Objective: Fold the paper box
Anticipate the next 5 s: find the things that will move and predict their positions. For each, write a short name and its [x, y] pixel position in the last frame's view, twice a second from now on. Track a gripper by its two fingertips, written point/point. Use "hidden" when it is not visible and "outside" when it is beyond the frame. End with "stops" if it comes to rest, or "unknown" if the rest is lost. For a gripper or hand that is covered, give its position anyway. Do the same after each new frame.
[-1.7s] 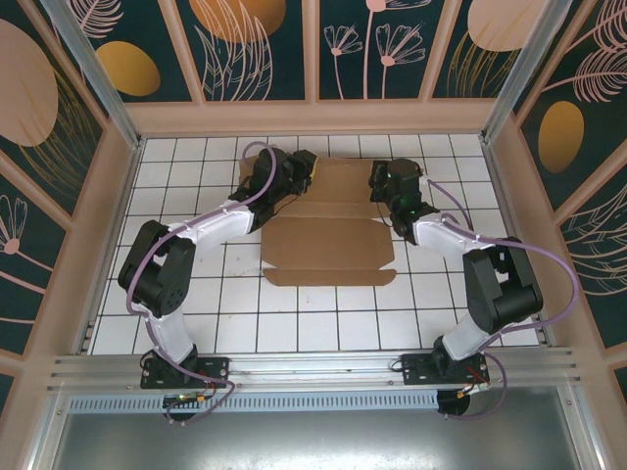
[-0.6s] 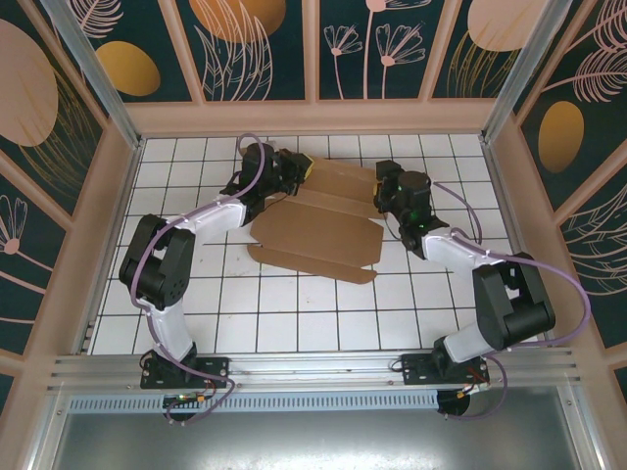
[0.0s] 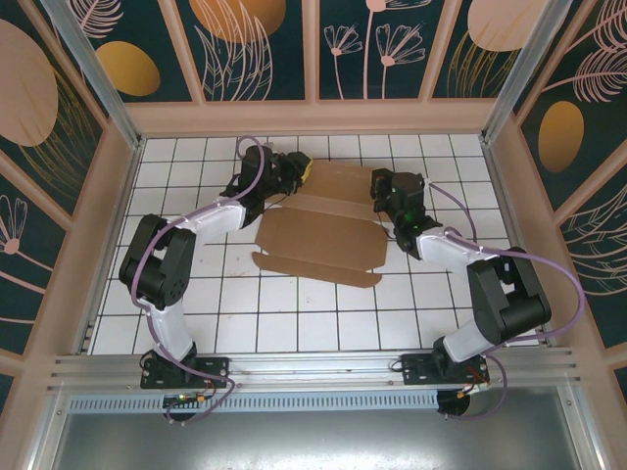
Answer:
brown cardboard box: [324, 216] [322, 216] [319, 216] [316, 218] [316, 218] [315, 218] [315, 218] [311, 218] stops
robot's left gripper: [309, 165]/[311, 159] [301, 167]/[302, 159] [301, 162]/[301, 162] [297, 167]/[297, 166] [296, 167]/[296, 167] [296, 168]/[296, 168] [297, 169]/[297, 169] [293, 169]/[293, 169] stops
robot's right gripper: [375, 172]/[374, 172] [371, 174]/[371, 175] [371, 171]/[371, 174] [358, 179]/[365, 194] [370, 138]/[386, 148] [372, 176]/[387, 187] [358, 175]/[366, 184] [369, 178]/[382, 189] [371, 219]/[382, 224] [366, 209]/[378, 214] [359, 209]/[367, 215]

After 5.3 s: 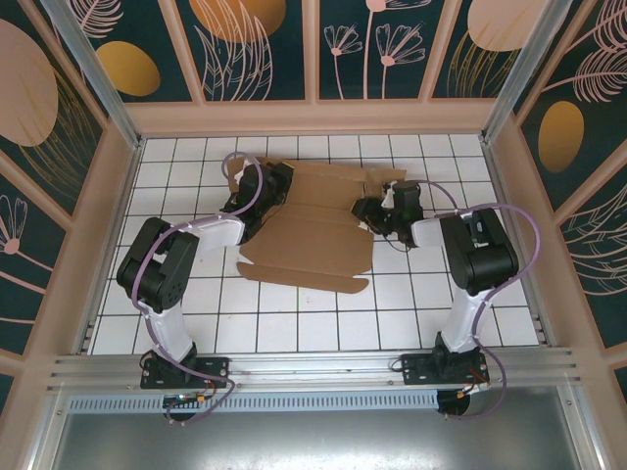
robot's right gripper: [352, 209]/[360, 216] [354, 207]/[364, 214] [429, 177]/[433, 179] [397, 185]/[400, 185] [364, 201]/[370, 199] [365, 202]/[372, 199] [356, 208]/[365, 202] [356, 198]/[369, 192] [362, 194]/[368, 192] [366, 185]/[368, 185] [370, 186]/[371, 186]

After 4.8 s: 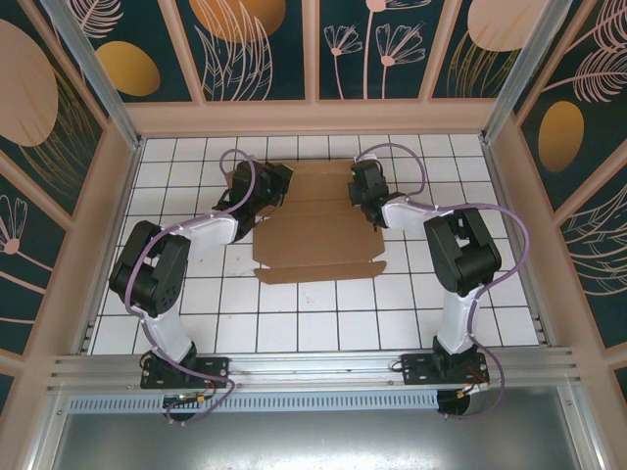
brown cardboard box: [313, 219] [321, 221] [322, 230] [321, 236] [319, 236] stops
robot's left gripper: [290, 171]/[290, 171] [271, 178]/[282, 161] [251, 166]/[270, 154] [263, 187]/[279, 178] [264, 200]/[278, 191] [273, 193]/[277, 189] [253, 196]/[267, 185] [246, 210]/[250, 208] [242, 214]/[250, 209] [244, 233]/[254, 226] [246, 234]/[254, 228]
robot's right gripper: [366, 184]/[368, 184] [380, 189]/[382, 189] [376, 196]/[378, 195] [371, 197]/[372, 197] [369, 198]/[370, 197] stops

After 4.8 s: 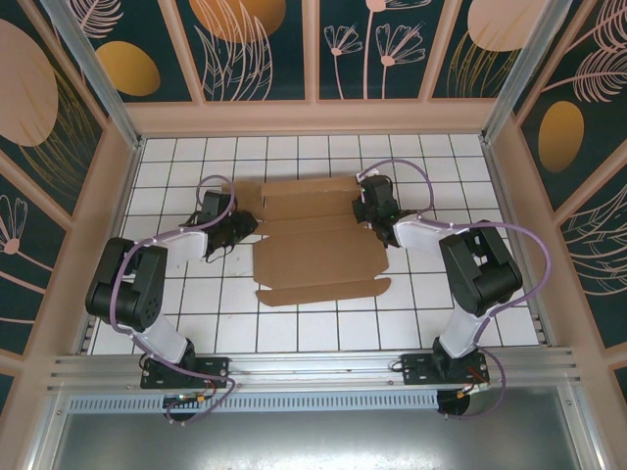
robot's left gripper: [243, 230]/[252, 223] [251, 230]/[259, 224] [262, 221]/[270, 214] [273, 224]/[279, 218] [251, 208]/[261, 202] [187, 195]/[202, 189] [199, 188]/[212, 184] [230, 211]/[243, 207] [250, 217]/[263, 216] [259, 225]/[272, 225] [259, 216]/[274, 217]

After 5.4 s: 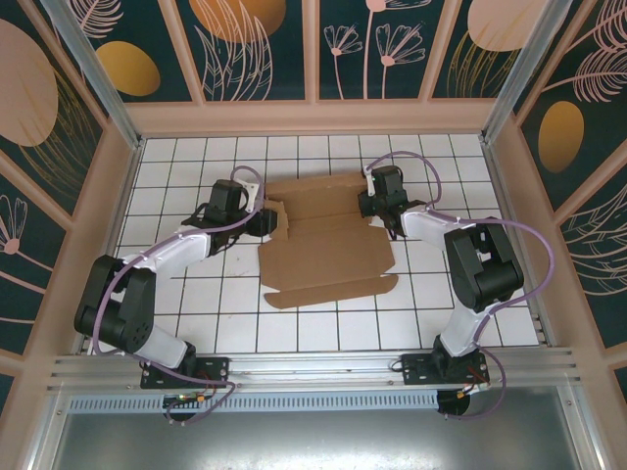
brown cardboard box: [324, 239] [321, 240] [317, 241] [315, 240] [313, 239] stops
robot's left gripper: [257, 214]/[274, 217] [256, 206]/[273, 210] [254, 208]/[269, 211] [256, 211]/[262, 211] [257, 208]/[258, 208] [258, 206]/[259, 206] [257, 206]/[258, 206] [256, 205]/[257, 205] [260, 205]/[264, 205] [251, 211]/[261, 211] [243, 173]/[259, 170]
robot's right gripper: [367, 196]/[369, 195] [367, 198]/[368, 197] [365, 199]/[367, 198] [364, 200]/[365, 199] [365, 200]/[366, 199] [364, 199]/[366, 198] [361, 201]/[380, 197] [369, 176]/[391, 173] [364, 180]/[379, 181] stops

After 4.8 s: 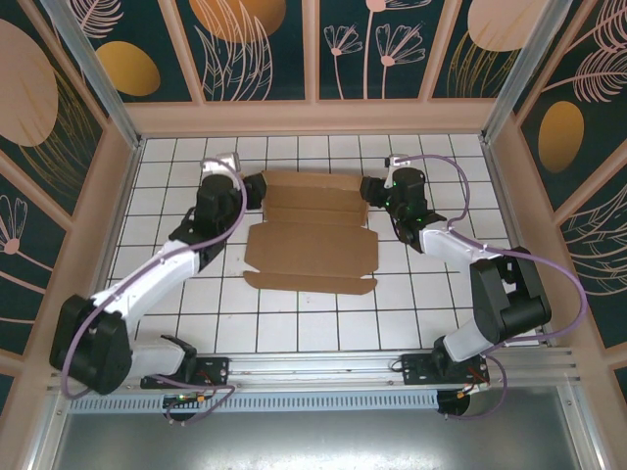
brown cardboard box: [312, 233] [313, 235] [313, 237] [313, 237] [307, 235] [303, 233] [303, 232] [304, 229] [305, 227] [306, 208] [309, 193]
robot's left gripper: [243, 177]/[258, 175] [251, 182]/[262, 179] [238, 200]/[251, 198] [252, 211]/[267, 211] [255, 197]/[255, 197] [247, 202]/[260, 201] [238, 195]/[259, 191] [224, 182]/[246, 177] [218, 175]/[240, 171] [217, 161]/[240, 156] [213, 154]/[237, 149]
robot's right gripper: [367, 180]/[382, 180] [366, 181]/[382, 181] [364, 181]/[380, 181] [364, 181]/[380, 182] [358, 183]/[374, 183] [357, 184]/[374, 184] [366, 167]/[382, 165] [356, 178]/[356, 178] [354, 172]/[354, 172] [377, 192]/[380, 193] [355, 202]/[377, 201]

